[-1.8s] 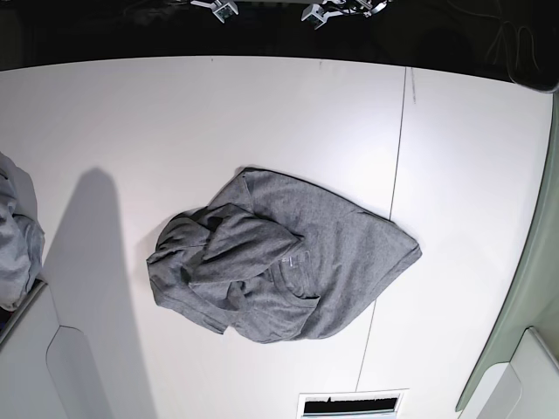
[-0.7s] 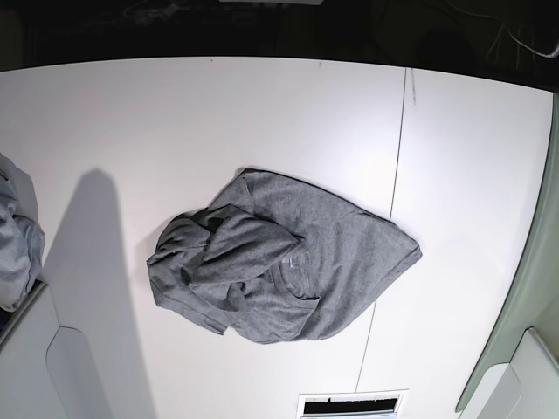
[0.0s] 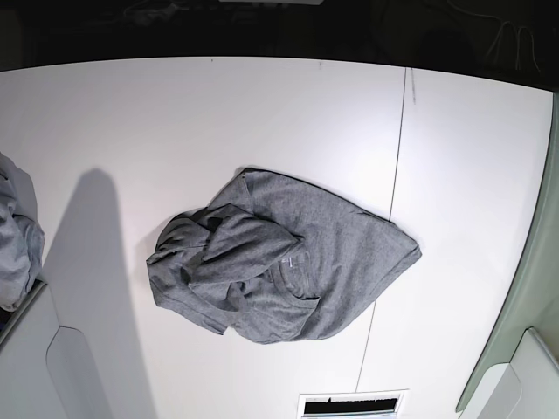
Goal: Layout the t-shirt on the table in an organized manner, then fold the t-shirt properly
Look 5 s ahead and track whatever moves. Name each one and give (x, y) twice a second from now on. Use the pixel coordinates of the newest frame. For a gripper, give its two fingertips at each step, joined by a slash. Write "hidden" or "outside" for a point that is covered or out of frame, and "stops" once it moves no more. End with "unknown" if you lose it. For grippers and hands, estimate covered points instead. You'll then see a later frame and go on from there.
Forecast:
grey t-shirt: (279, 258) (279, 258) (279, 258) (279, 258) (279, 258) (285, 259) (312, 258) (302, 248) (280, 243) stops
robot's left gripper: outside outside (403, 56)/(394, 48) (414, 181)/(394, 167) (401, 257)/(383, 248) (380, 253)/(375, 251) (432, 244)/(430, 243) (430, 211)/(424, 208) (446, 220)/(432, 213) (443, 216)/(429, 209) (421, 194)/(413, 191)
robot's right gripper: outside (213, 5)/(207, 9) (209, 75)/(203, 79) (227, 189)/(203, 200) (238, 268)/(208, 273) (247, 265)/(230, 268) (202, 293)/(200, 293) (95, 294)/(94, 294) (130, 282)/(105, 273) (309, 235)/(282, 248) (289, 221)/(271, 229)

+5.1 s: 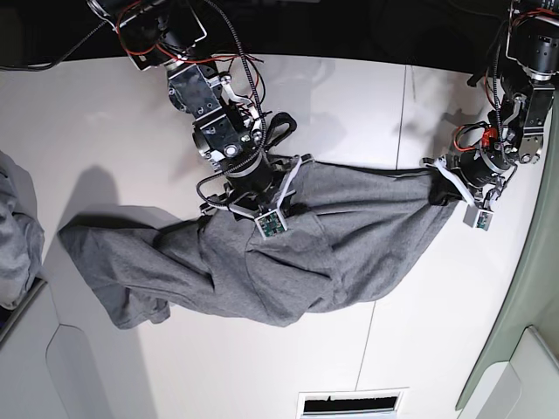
grey t-shirt: (278, 244) (280, 240) (282, 236) (274, 237) (260, 242) (245, 242) (232, 228) (218, 214) (212, 206) (212, 204) (214, 202)
robot's left gripper: (422, 195)/(420, 194) (443, 196)/(441, 195) (430, 190)/(417, 183) (431, 205)/(415, 196) (397, 163)/(382, 154) (283, 131)/(269, 119) (202, 82)/(190, 65) (248, 125)/(235, 105) (227, 129)/(216, 106) (228, 149)/(217, 127) (208, 152)/(199, 131)
robot's right gripper: (284, 227)/(269, 233) (247, 275)/(247, 275) (191, 215)/(169, 217) (269, 205)/(246, 209) (290, 193)/(260, 197) (282, 219)/(249, 224) (187, 236)/(153, 235) (123, 168)/(98, 160) (172, 103)/(149, 97) (176, 102)/(154, 96) (188, 113)/(165, 106)

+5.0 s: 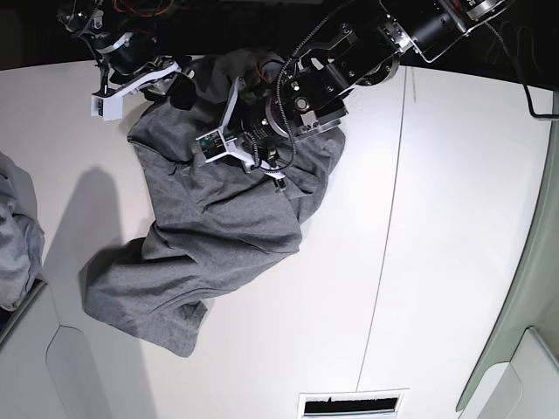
robot's left gripper: (208, 152)/(199, 131) (191, 145)/(187, 135) (200, 157)/(200, 157) (231, 199)/(231, 199) (202, 165)/(192, 136) (208, 158)/(203, 147) (238, 222)/(237, 221) (276, 240)/(273, 235) (294, 205)/(274, 188) (316, 229)/(295, 216) (281, 215)/(279, 215)
robot's right gripper: (188, 113)/(165, 106) (188, 113)/(165, 106) (186, 115)/(164, 107) (177, 120)/(153, 112) (175, 124)/(151, 116) (175, 123)/(151, 116) (154, 124)/(154, 124) (155, 128)/(143, 126) stops

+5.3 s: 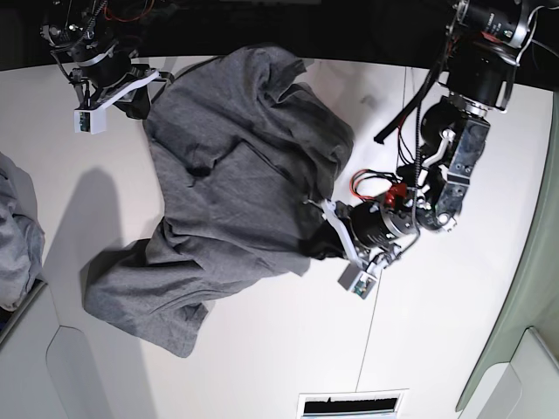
grey t-shirt: (223, 197) (240, 200) (241, 198) (262, 215) (293, 245) (296, 248) (300, 251) (277, 274) (237, 309) (281, 275) (287, 231)
robot's left gripper: (301, 252)/(300, 251) (321, 262)/(320, 261) (328, 285)/(327, 284) (388, 330)/(387, 329) (419, 360)/(418, 360) (412, 340)/(411, 340) (434, 345)/(433, 345) (451, 401)/(450, 400) outside (460, 307)/(459, 306) (488, 241)/(483, 236)
robot's right gripper: (143, 124)/(143, 124) (172, 132)/(147, 128) (201, 139)/(197, 138) (119, 189)/(118, 190) (60, 221)/(59, 221) (224, 178)/(197, 190) (264, 155)/(262, 156) (152, 246)/(149, 247) (39, 329)/(36, 329) (87, 234)/(85, 235) (157, 138)/(147, 142)

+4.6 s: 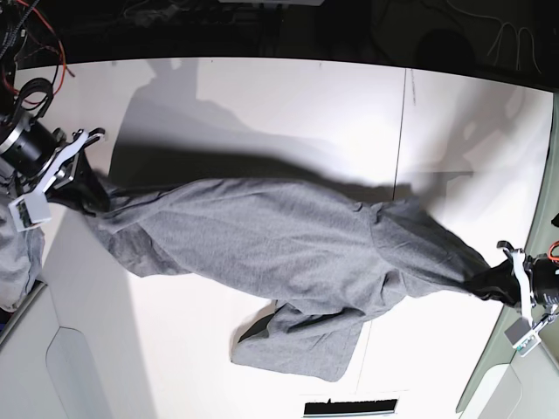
grey t-shirt: (285, 258) (287, 224) (287, 217) (288, 215) (284, 216) (280, 210) (280, 199) (279, 193) (279, 194) (275, 195) (295, 184)
robot's left gripper: (466, 286)/(465, 285) (489, 234)/(479, 221) (439, 276)/(425, 266) (418, 248)/(399, 242) (433, 246)/(432, 246) (442, 207)/(441, 207) (440, 209)/(432, 206) (394, 218)/(388, 213) (354, 146)/(353, 145) (386, 172)/(385, 171) (388, 239)/(386, 239)
robot's right gripper: (105, 214)/(103, 215) (163, 135)/(140, 144) (94, 245)/(70, 243) (127, 220)/(109, 214) (140, 239)/(139, 239) (78, 245)/(77, 245) (71, 200)/(48, 197) (112, 242)/(89, 238) (228, 238)/(223, 240) (194, 212)/(194, 212) (221, 142)/(221, 142)

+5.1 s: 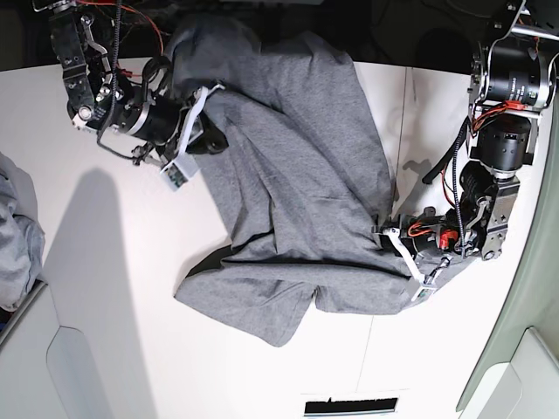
grey t-shirt: (300, 181) (300, 181) (300, 181) (298, 179) (295, 176) (293, 175) (273, 184) (266, 187) stops
robot's left gripper: (380, 246)/(378, 246) (352, 246)/(348, 244) (349, 139)/(347, 137) (371, 207)/(370, 206) (360, 257)/(358, 256) (322, 223)/(321, 222) (337, 185)/(336, 184) (330, 188)/(329, 186) (367, 203)/(360, 193) (400, 138)/(392, 130) (396, 131)/(388, 123)
robot's right gripper: (226, 156)/(226, 156) (237, 275)/(237, 275) (281, 242)/(281, 243) (224, 234)/(223, 234) (220, 182)/(220, 182) (168, 245)/(168, 245) (115, 229)/(115, 229) (95, 261)/(94, 261) (145, 186)/(145, 187) (165, 115)/(153, 119) (246, 116)/(227, 120)

